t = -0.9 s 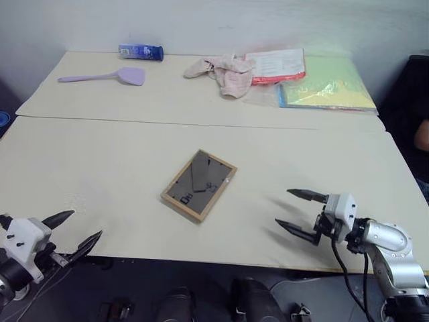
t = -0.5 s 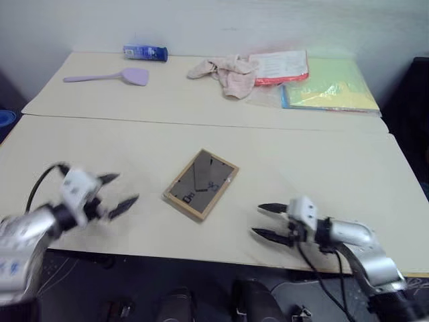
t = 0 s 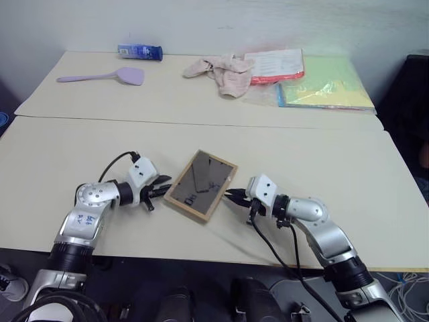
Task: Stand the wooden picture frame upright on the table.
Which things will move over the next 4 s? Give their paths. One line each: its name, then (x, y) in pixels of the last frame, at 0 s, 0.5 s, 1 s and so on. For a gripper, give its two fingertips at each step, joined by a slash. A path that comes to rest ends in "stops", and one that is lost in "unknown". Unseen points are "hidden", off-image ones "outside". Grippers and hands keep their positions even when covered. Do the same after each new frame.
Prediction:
wooden picture frame: (200, 185) (204, 186) (207, 184) (209, 182) (204, 174) (209, 171) (209, 168) (210, 177) (206, 184)
left gripper: (172, 178)/(172, 186) (162, 193)/(169, 201) (182, 197)/(187, 199) (202, 201)/(206, 198) (203, 198)/(206, 194) (205, 197)/(208, 194) (202, 193)/(204, 189) (201, 196)/(204, 192) (193, 198)/(199, 188)
right gripper: (226, 191)/(225, 195) (236, 189)/(235, 193) (235, 192)/(234, 196) (234, 195)/(234, 199) (237, 179)/(234, 192) (217, 163)/(209, 188) (233, 159)/(229, 195) (232, 162)/(227, 193) (222, 172)/(221, 189)

